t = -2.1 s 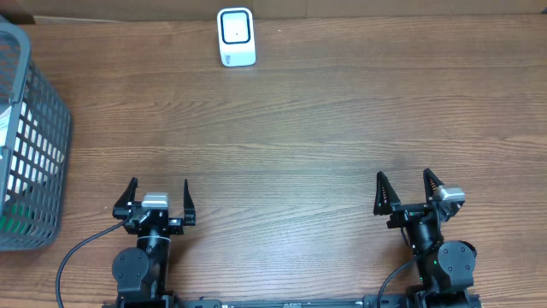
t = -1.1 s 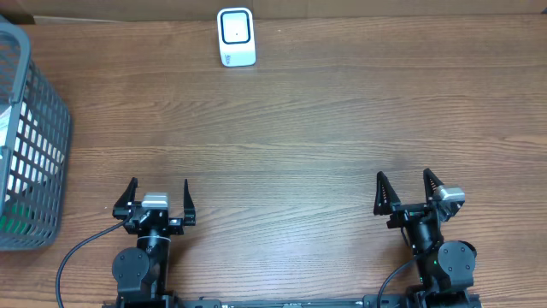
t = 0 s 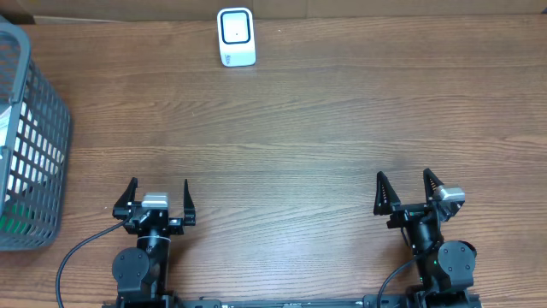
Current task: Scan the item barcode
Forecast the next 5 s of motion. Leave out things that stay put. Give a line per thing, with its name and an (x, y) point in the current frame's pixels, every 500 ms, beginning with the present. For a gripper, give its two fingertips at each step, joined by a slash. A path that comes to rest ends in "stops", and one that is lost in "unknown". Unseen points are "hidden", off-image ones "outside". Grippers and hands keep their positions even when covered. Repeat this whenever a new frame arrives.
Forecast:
robot's left gripper: (136, 179)/(184, 180) (135, 179)/(184, 180) (134, 179)/(183, 179) (123, 147)/(177, 149) (116, 96)/(171, 93) outside/(45, 58) outside outside outside/(11, 195) outside/(16, 198) (6, 233)/(21, 208)

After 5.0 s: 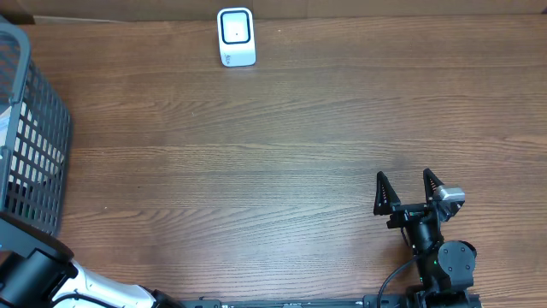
jar with green lid: (15, 218) (12, 207) (62, 122) (120, 57) (227, 118) (246, 145) (237, 151) stops
robot's left gripper: (6, 233)/(21, 208) outside/(3, 193) outside (110, 58)/(139, 44) (226, 109)/(252, 106) (230, 142)/(254, 137) (210, 145)/(244, 139) (78, 95)/(116, 69) outside outside outside

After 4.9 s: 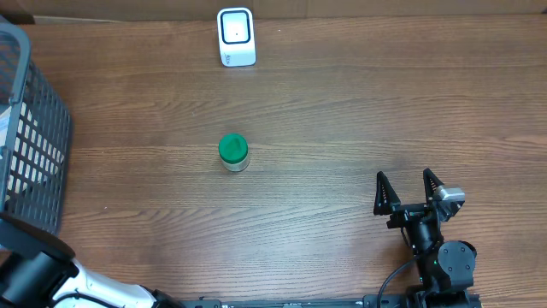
teal wipes packet: hidden hidden hidden hidden hidden (77, 54) (195, 76) (268, 114) (269, 132) (269, 138) (269, 138)
robot's left gripper: outside outside outside/(2, 200) outside outside (21, 63)/(21, 63) (226, 67)/(226, 67) (272, 115)/(273, 115) (255, 103)/(276, 101) (26, 84)/(54, 61) outside

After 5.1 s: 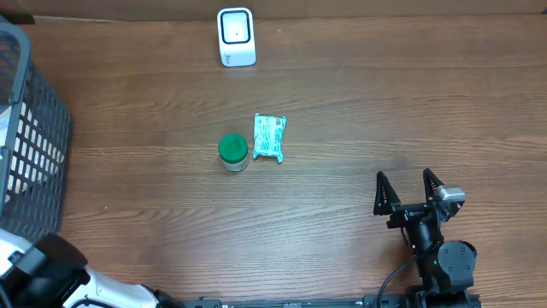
robot's left gripper: outside outside outside outside outside outside outside (172, 89)/(172, 88) (274, 114)/(274, 114) (291, 131)/(319, 139) (169, 62)/(203, 55)

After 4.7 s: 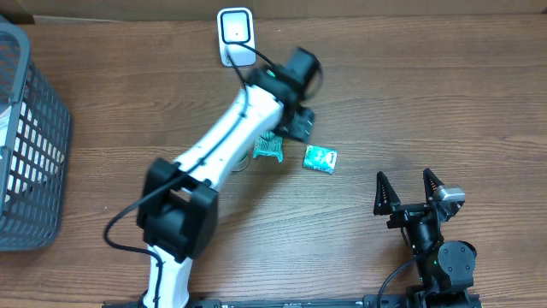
robot's left gripper: (270, 123)/(299, 128) (36, 75)/(68, 54) outside outside outside outside outside outside (147, 108)/(147, 108) (178, 143)/(186, 142) (153, 113)/(196, 103)

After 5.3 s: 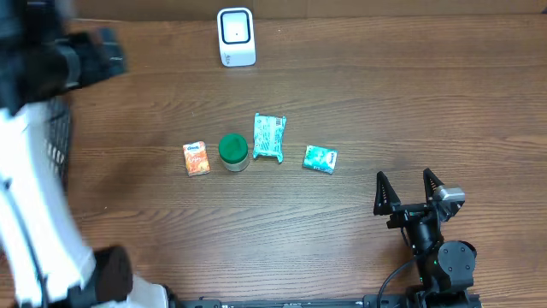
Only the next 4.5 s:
large white pouch: (24, 149) (24, 149) (24, 149) (24, 149) (24, 149) (24, 149) (23, 147) (18, 140) (6, 116) (5, 81)
robot's left gripper: (65, 73)/(118, 51) outside outside outside outside outside outside/(9, 148) (9, 153)/(10, 151) outside outside

